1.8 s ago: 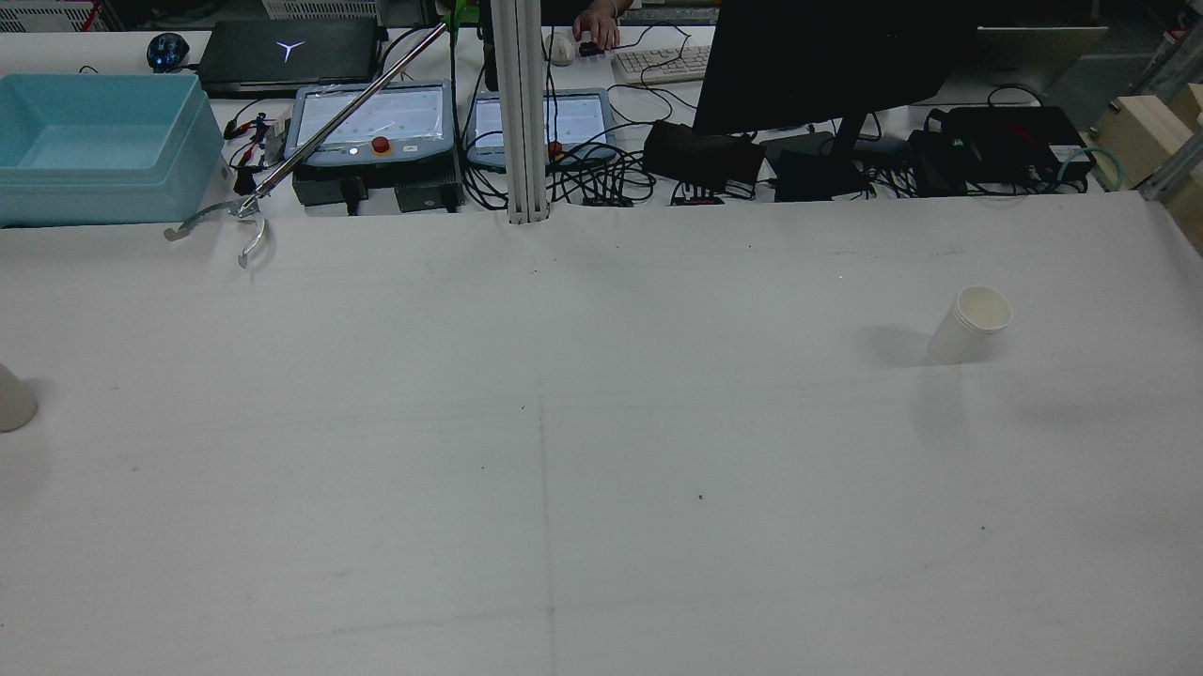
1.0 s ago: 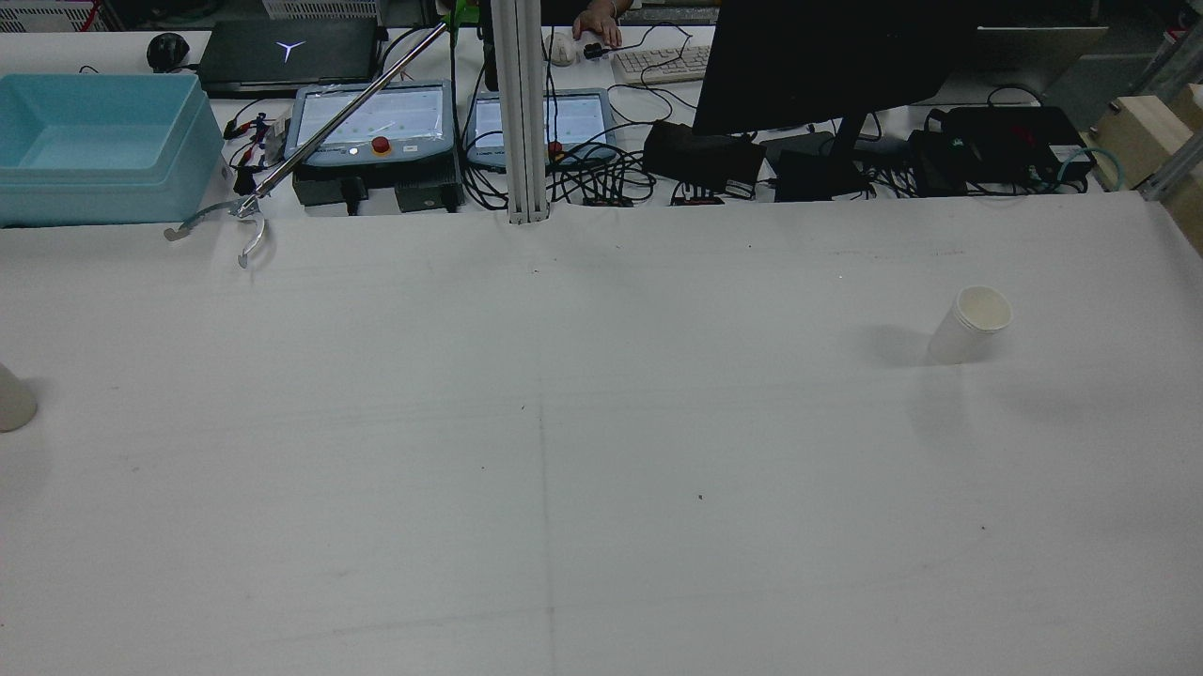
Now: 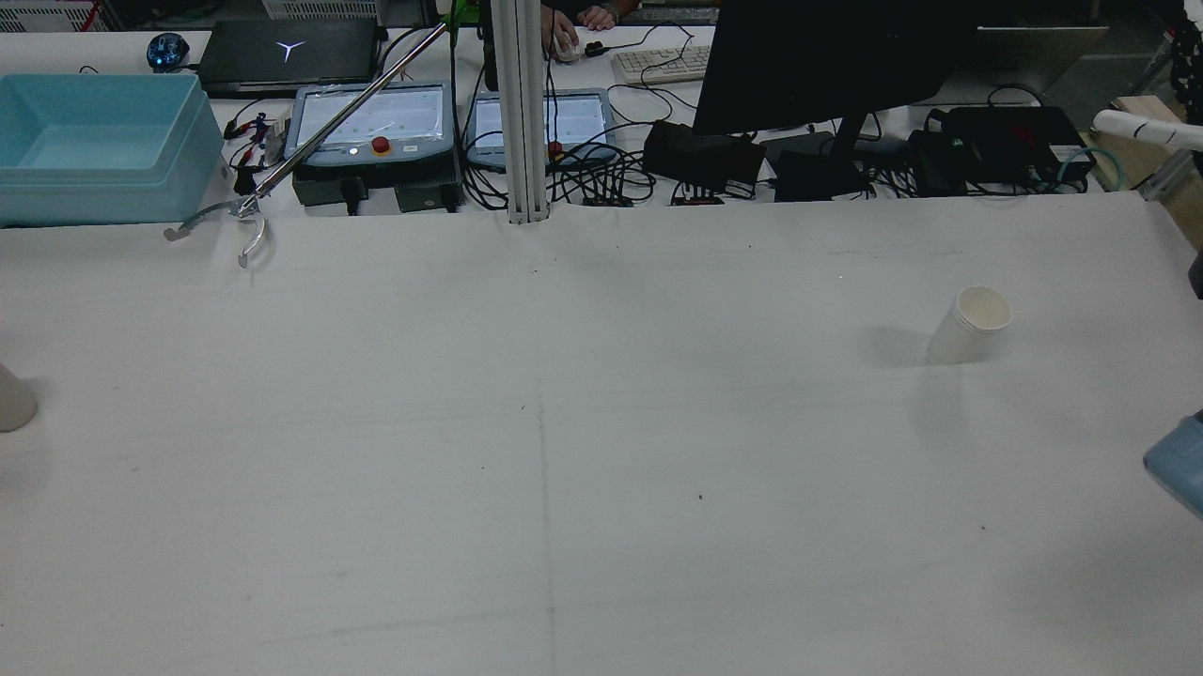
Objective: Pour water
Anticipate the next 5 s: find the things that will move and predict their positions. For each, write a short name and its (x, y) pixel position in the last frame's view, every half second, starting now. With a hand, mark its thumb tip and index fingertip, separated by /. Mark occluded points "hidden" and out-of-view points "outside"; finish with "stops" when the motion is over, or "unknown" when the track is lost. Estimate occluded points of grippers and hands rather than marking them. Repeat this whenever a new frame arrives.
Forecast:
right robot hand: (1096, 118)/(1169, 8) (1084, 136)/(1164, 16) (1076, 145)/(1161, 20) (1076, 139)/(1159, 16) (1079, 132)/(1160, 7) (1082, 127)/(1162, 2) (1081, 129)/(1158, 1) (1079, 124)/(1151, 0) (1074, 116)/(1145, 0) stops

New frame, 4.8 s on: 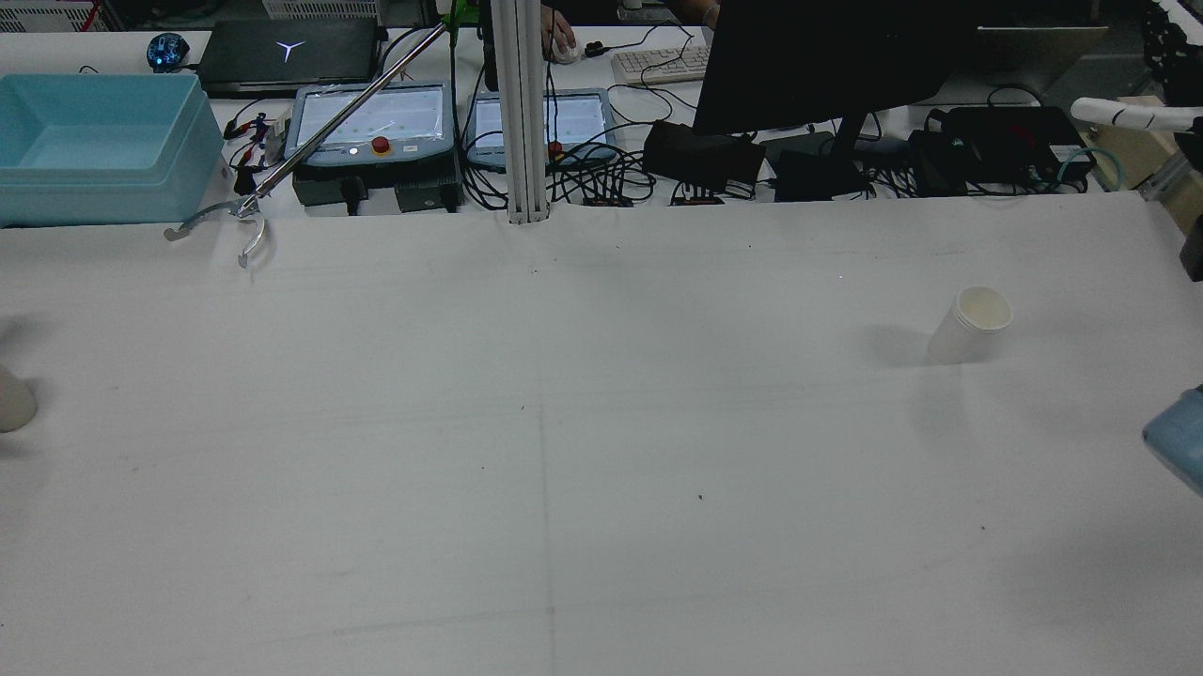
left robot hand: outside outside (10, 435)/(20, 303) (26, 422)/(28, 353) (29, 411)/(28, 353) (24, 407)/(27, 354) (18, 403)/(27, 355) (9, 397)/(24, 350) (4, 391)/(21, 344) (0, 383)/(17, 331) (0, 389)/(13, 336)

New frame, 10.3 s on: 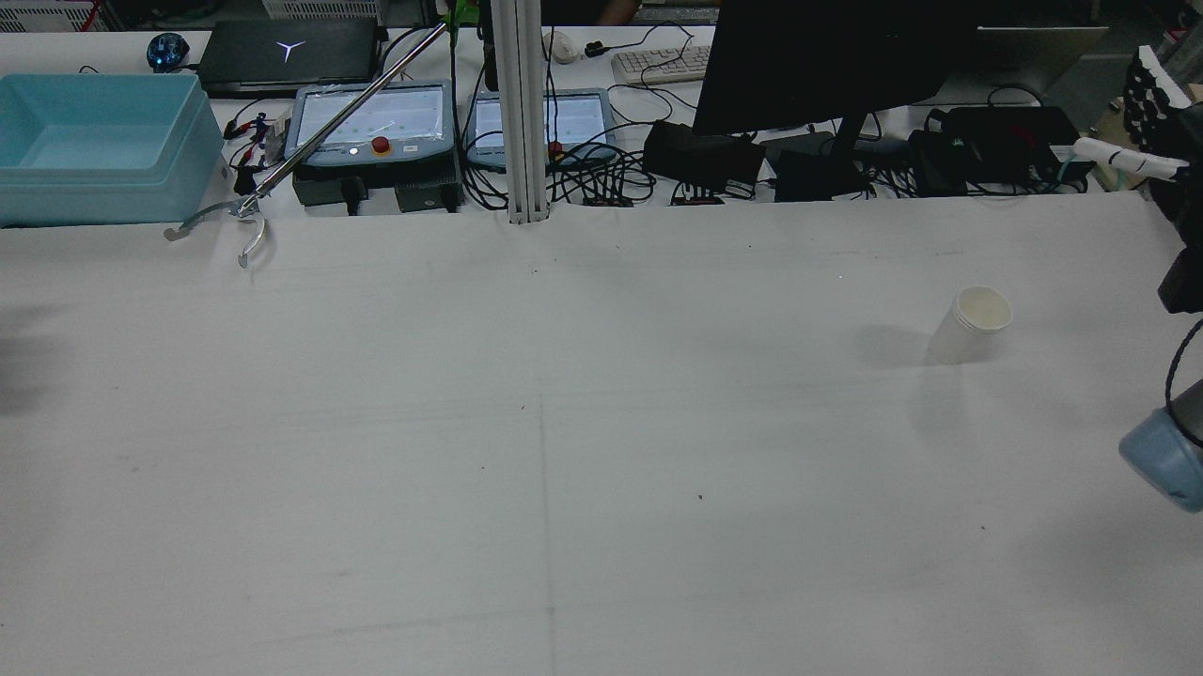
right robot hand: (1073, 145)/(1141, 47) (1093, 210)/(1128, 124) (1105, 263)/(1140, 179) (1064, 274)/(1094, 197) (1020, 281)/(1043, 214) (984, 299)/(1005, 230) (980, 321)/(1004, 244) (955, 336)/(985, 260) (942, 348)/(974, 271) (944, 349)/(974, 274) (944, 349)/(950, 300)

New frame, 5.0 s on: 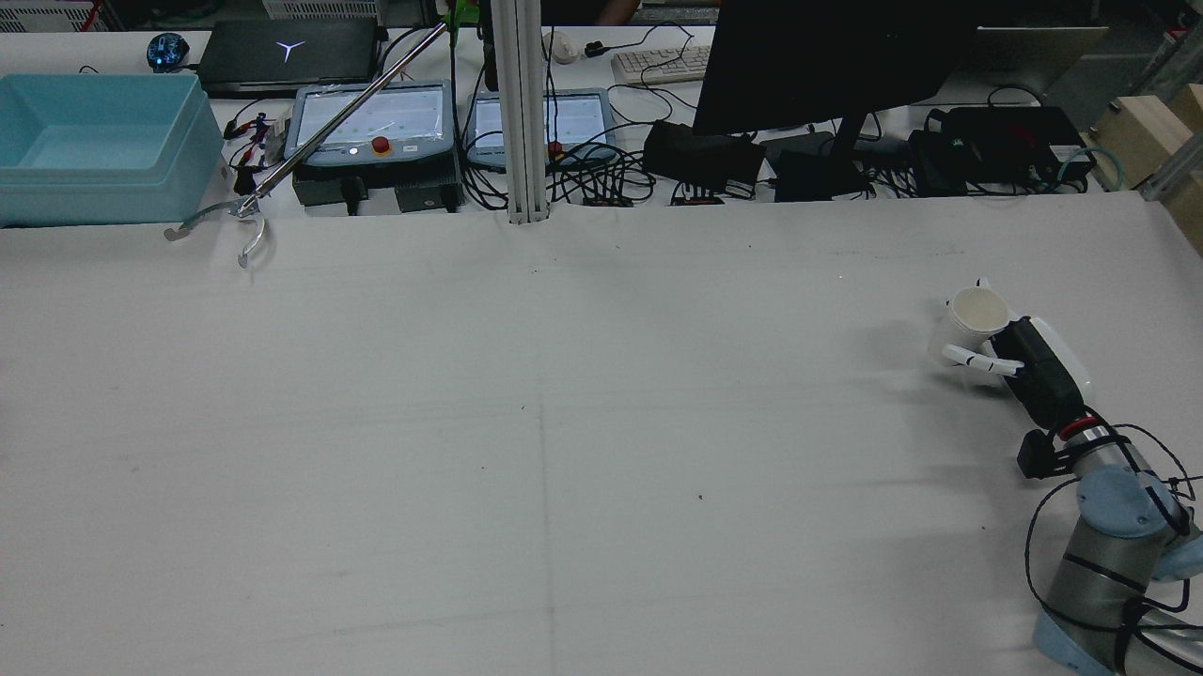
beige paper cup: hidden hidden hidden hidden (124, 330) (329, 344) (461, 345) (479, 337) (507, 351) (532, 363) (535, 356)
white paper cup: (968, 327) (983, 347) (983, 316) (984, 282) (986, 238) (958, 198) (881, 150) (773, 170) (710, 192) (668, 196) (655, 210)
left robot hand: outside outside outside outside (162, 353)/(177, 314) (365, 370)/(376, 333) (494, 374)/(503, 340) (513, 365)/(523, 329) (540, 381)/(553, 340) (565, 398)/(580, 355) (570, 390)/(584, 349)
right robot hand: (944, 349)/(947, 302) (946, 348)/(959, 316) (948, 317)/(960, 282) (949, 282)/(961, 244) (948, 238)/(966, 196) (914, 202)/(937, 152) (832, 170)/(864, 102) (734, 211)/(762, 119) (678, 239)/(707, 134) (640, 246)/(664, 134) (634, 263)/(641, 149)

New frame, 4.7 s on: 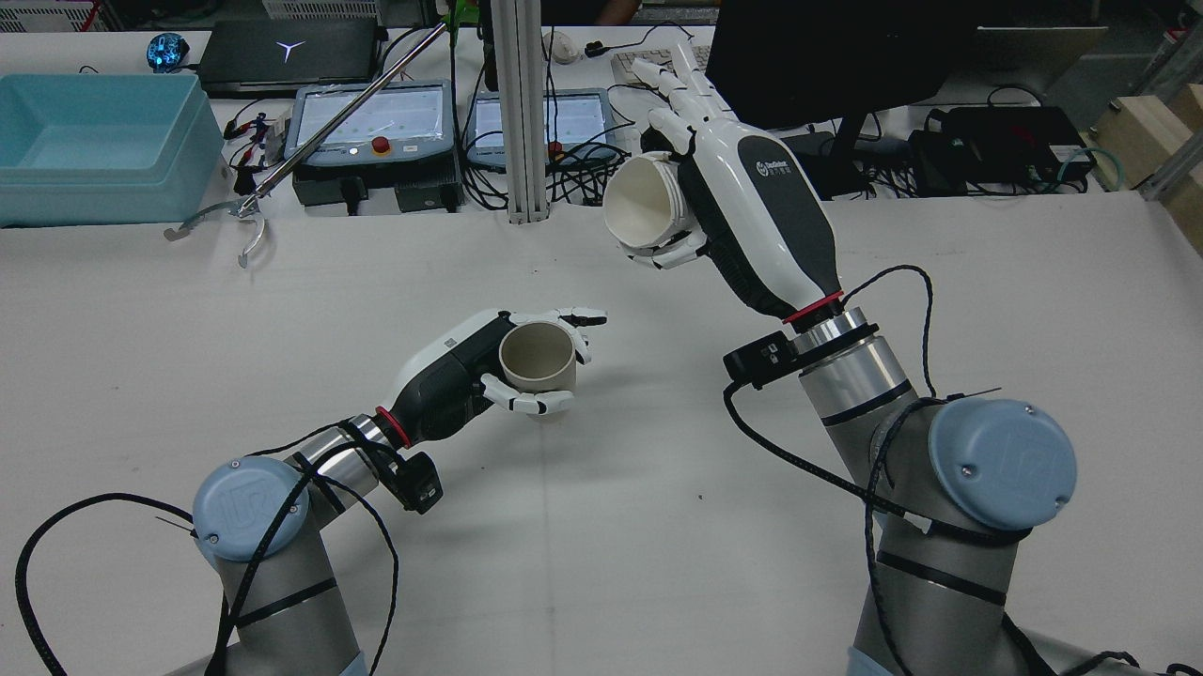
beige paper cup: (538, 364) (534, 351) (527, 337) (490, 318) (358, 287) (157, 297) (19, 337) (0, 377) hidden hidden hidden
white paper cup: (652, 201) (656, 216) (705, 204) (791, 181) (901, 182) (940, 223) (969, 266) stops
left robot hand: (571, 400)/(586, 359) (569, 384)/(582, 342) (563, 369)/(577, 326) (526, 350)/(541, 305) (394, 316)/(409, 271) (196, 324)/(208, 278) (46, 359)/(53, 312) (4, 391)/(9, 344) outside outside outside
right robot hand: (628, 253)/(645, 139) (637, 270)/(639, 155) (683, 256)/(686, 144) (756, 221)/(775, 124) (845, 188)/(887, 128) (890, 221)/(920, 172) (922, 264)/(945, 217) stops

